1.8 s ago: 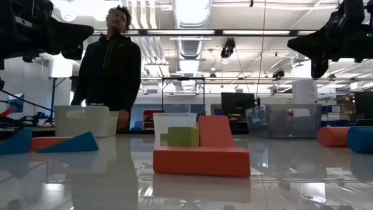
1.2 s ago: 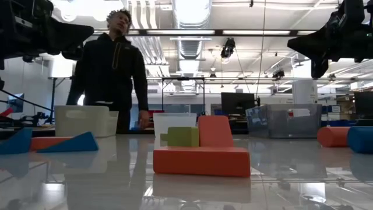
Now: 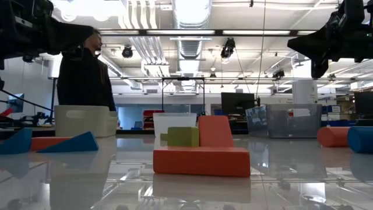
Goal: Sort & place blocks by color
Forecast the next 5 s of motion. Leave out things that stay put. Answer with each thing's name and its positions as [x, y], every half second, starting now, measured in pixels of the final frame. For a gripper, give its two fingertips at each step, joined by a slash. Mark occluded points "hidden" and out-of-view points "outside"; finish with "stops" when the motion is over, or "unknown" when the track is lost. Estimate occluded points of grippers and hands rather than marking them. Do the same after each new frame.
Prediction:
robot's left gripper: [95, 40]/[95, 40] [95, 40]/[95, 40] [95, 40]/[95, 40] [95, 40]/[95, 40] [94, 33]/[94, 33] [100, 13]/[100, 13] [126, 16]/[126, 16] [140, 46]/[140, 46] [102, 38]/[102, 38] [60, 102]/[60, 101] [61, 128]/[52, 127]
robot's right gripper: [287, 53]/[287, 53] [287, 53]/[287, 53] [287, 53]/[287, 53] [287, 52]/[286, 52] [287, 52]/[286, 52] [286, 47]/[286, 48] [291, 16]/[291, 16] [292, 9]/[292, 9] [292, 11]/[292, 11] stops

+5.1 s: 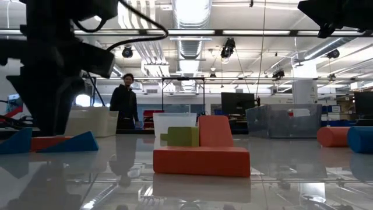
flat red block: [51, 143] [69, 132] [82, 141] [86, 141] [96, 132] [135, 84] [172, 60] [177, 92] [177, 109] hidden hidden
robot's left gripper: [57, 131]/[47, 132] [60, 138]/[51, 141] [70, 134]/[64, 139] [77, 141]/[72, 146] [81, 138]/[79, 141] [119, 83]/[119, 81] [168, 60]/[169, 60] [170, 96]/[171, 98] [170, 112]/[170, 114] [172, 109]/[173, 112] [180, 86]/[181, 89]

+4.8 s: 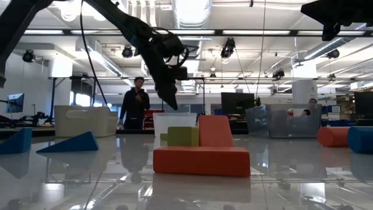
blue cylinder: [366, 140] [366, 140] [366, 140] [366, 140] [366, 140] [366, 140] [366, 140] [366, 140] [367, 140] [363, 126] [318, 84]
robot's left gripper: [174, 103]/[175, 107] [187, 53]/[189, 53] [182, 22]/[182, 15] [178, 28]/[178, 18] [179, 23]/[179, 13] [179, 24]/[179, 14] [179, 22]/[180, 12] stops
robot's right gripper: [295, 18]/[295, 18] [290, 31]/[290, 32] [277, 33]/[277, 34] [269, 18]/[269, 18] [271, 17]/[270, 17] [327, 41]/[326, 41] outside outside outside outside/[367, 137] [310, 84]/[306, 87]

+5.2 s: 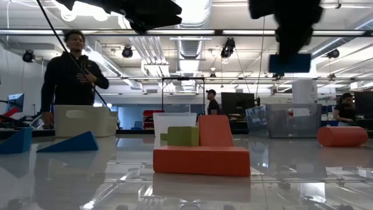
blue cylinder: [290, 63] [272, 72] [277, 106] [280, 123] hidden hidden hidden hidden hidden hidden hidden
robot's left gripper: [179, 20]/[179, 12] [178, 13]/[178, 4] [178, 13]/[178, 4] [178, 13]/[178, 5] [177, 15]/[177, 6] [165, 39]/[165, 27] [154, 50]/[156, 35] [163, 75]/[166, 69] [181, 105]/[188, 106] [180, 119]/[188, 122] [179, 122]/[187, 125]
robot's right gripper: [278, 65]/[279, 69] [267, 75]/[270, 75] [272, 106]/[275, 105] [274, 122]/[277, 121] [268, 116]/[273, 115] [268, 87]/[272, 89] [247, 47]/[248, 53] [248, 40]/[248, 46] [252, 35]/[250, 41] stops

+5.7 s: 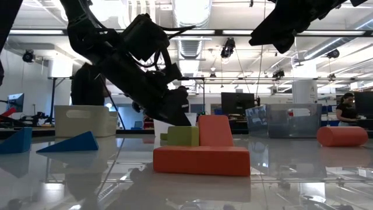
green cube: hidden hidden hidden [173, 109] [136, 80] [100, 89] hidden hidden hidden hidden hidden
robot's left gripper: [179, 124]/[187, 126] [176, 127]/[184, 129] [178, 128]/[182, 129] [181, 98]/[186, 97] [137, 69]/[141, 68] [95, 84]/[99, 86] [81, 108]/[85, 111] [81, 113]/[86, 119] [95, 101]/[102, 105] [113, 81]/[119, 80] [119, 58]/[120, 48]

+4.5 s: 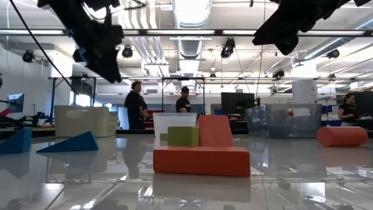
blue wedge: [74, 143] [74, 143] [74, 143] [74, 143] [75, 143] [82, 129] [128, 4] hidden hidden hidden hidden
robot's left gripper: [113, 81]/[119, 80] [119, 58]/[120, 48] [83, 107]/[76, 101] [79, 127]/[72, 127] [78, 143]/[71, 147] [84, 132]/[80, 132] [133, 6]/outside outside outside outside outside
robot's right gripper: [255, 37]/[254, 41] [255, 43]/[254, 46] [251, 34]/[250, 38] [251, 34]/[249, 38] [251, 34]/[250, 38] [252, 38]/[251, 41] [251, 39]/[249, 43] outside/[229, 8] outside outside outside

